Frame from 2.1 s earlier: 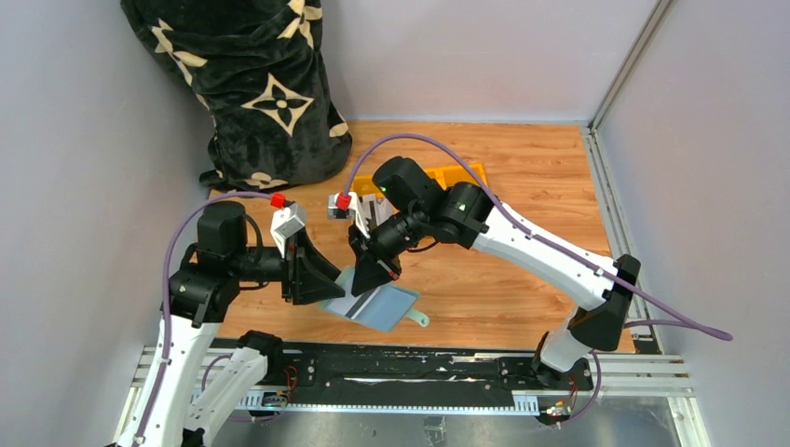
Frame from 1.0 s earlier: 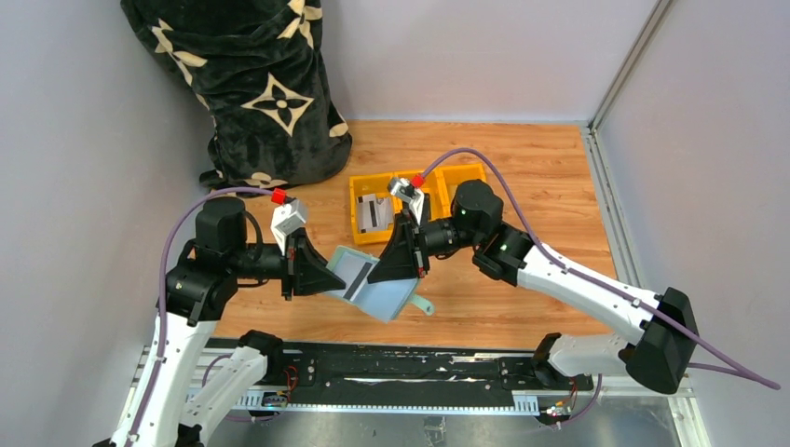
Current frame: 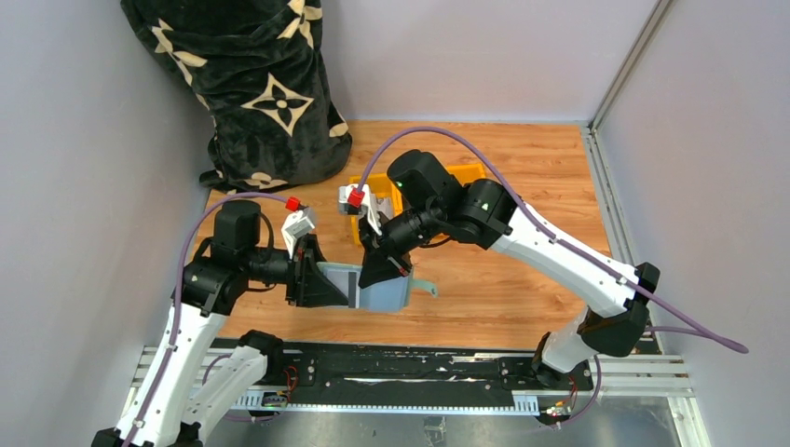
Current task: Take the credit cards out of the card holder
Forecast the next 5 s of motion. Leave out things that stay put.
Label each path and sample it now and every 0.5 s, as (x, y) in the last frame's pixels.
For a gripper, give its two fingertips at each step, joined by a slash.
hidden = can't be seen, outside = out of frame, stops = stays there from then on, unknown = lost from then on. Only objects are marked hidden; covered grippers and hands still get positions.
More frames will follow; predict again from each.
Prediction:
light green and blue card holder: (363, 286) (362, 272) (359, 248) (358, 248) stops
silver card with black stripe: (344, 288) (345, 274) (347, 255) (345, 255) (341, 254) (343, 256) (350, 255) (353, 254) (357, 252) (362, 251) (364, 252)
robot's left gripper: (350, 293)/(349, 300) (351, 286)/(351, 287) (354, 264)/(354, 264) (353, 265)/(353, 266) (353, 261)/(354, 263) (354, 266)/(354, 269) stops
robot's right gripper: (359, 284)/(359, 284) (375, 251)/(383, 232) (363, 257)/(369, 247) (354, 255)/(356, 250) (345, 246)/(345, 246) (350, 249)/(350, 249) (359, 246)/(359, 246) (365, 249)/(364, 247) (366, 247)/(366, 247) (373, 246)/(373, 246) (368, 251)/(366, 249)

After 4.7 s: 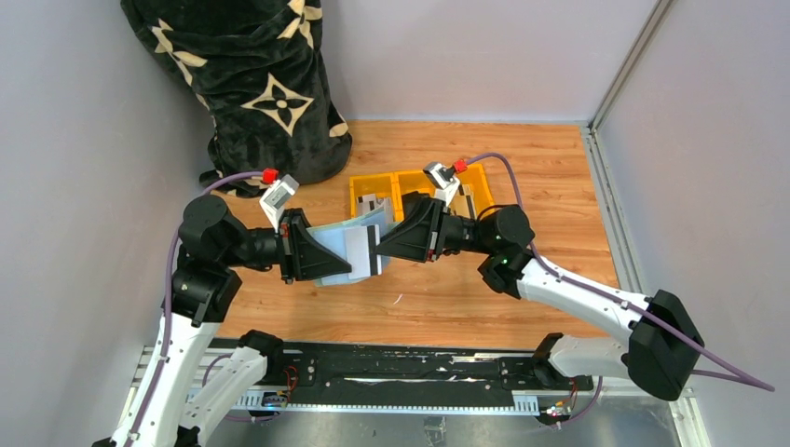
light green and blue card holder: (352, 247) (352, 249) (348, 258) (341, 277) (333, 279) (333, 280) (333, 285) (332, 288) (327, 294) (335, 298) (355, 297)
silver card with black stripe: (363, 251) (364, 253) (410, 219) (421, 211) (402, 207) (374, 204) (373, 211) stops
robot's left gripper: (351, 267)/(351, 267) (350, 269)/(350, 269) (342, 277)/(342, 277) (331, 286)/(331, 286) (320, 269)/(320, 269) (321, 270)/(321, 271) (322, 276)/(322, 276) (328, 274)/(328, 274) (332, 275)/(332, 275) (330, 282)/(326, 288) (355, 269)/(345, 285)
robot's right gripper: (375, 248)/(373, 246) (370, 251)/(370, 251) (416, 217)/(416, 217) (429, 211)/(429, 211) (402, 205)/(402, 205) (374, 198)/(374, 198) (369, 208)/(385, 204) (353, 264)/(358, 258) (338, 291)/(344, 284) (404, 260)/(419, 256) (429, 249)/(447, 246)

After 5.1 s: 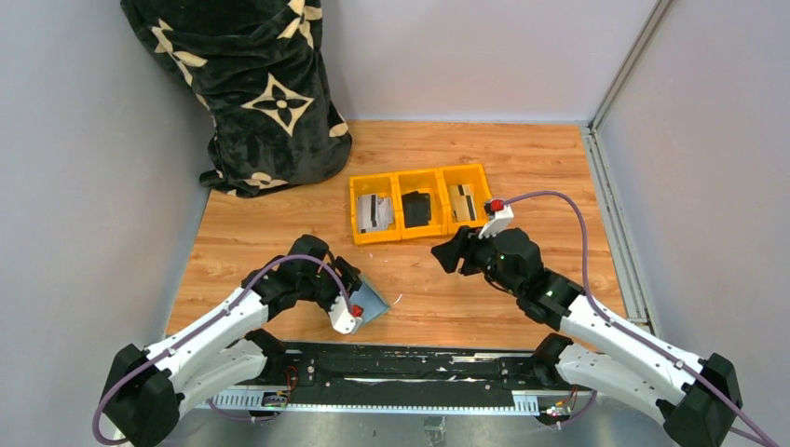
light green and blue card holder: (363, 300) (368, 296) (373, 293) stops
robot's left gripper: (360, 270)/(349, 290) (340, 244)/(334, 282) (259, 226)/(289, 243) (265, 229)/(297, 233) (273, 219)/(306, 223) (273, 209)/(306, 211) stops
robot's right gripper: (434, 248)/(452, 245) (460, 233)/(487, 234) (529, 224)/(561, 237) (557, 239)/(586, 260) (551, 237)/(581, 252) (529, 229)/(562, 234) stops

